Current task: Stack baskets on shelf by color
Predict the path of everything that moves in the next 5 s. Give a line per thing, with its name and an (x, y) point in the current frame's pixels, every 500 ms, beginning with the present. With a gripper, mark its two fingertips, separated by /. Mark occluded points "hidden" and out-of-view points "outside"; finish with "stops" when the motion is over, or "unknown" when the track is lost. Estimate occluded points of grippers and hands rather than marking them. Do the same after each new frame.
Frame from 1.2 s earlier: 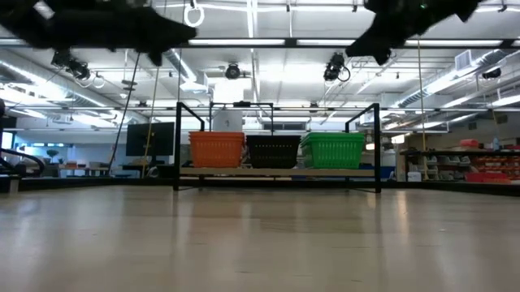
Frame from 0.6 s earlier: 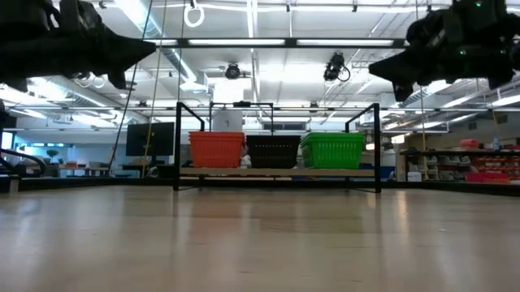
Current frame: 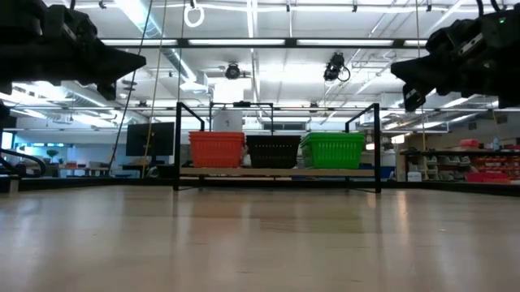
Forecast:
robot's left gripper: (146, 62)/(146, 62) (139, 69)/(139, 69) (138, 69)/(138, 68) (138, 72)/(138, 71) (138, 72)/(138, 71) (137, 71)/(137, 70) (137, 72)/(137, 72) (136, 75)/(136, 75) (136, 73)/(135, 72) stops
robot's right gripper: (389, 70)/(388, 70) (394, 59)/(393, 60) (395, 54)/(393, 56) (381, 66)/(381, 66) (382, 60)/(382, 60) (402, 58)/(402, 58) (405, 75)/(405, 75) stops

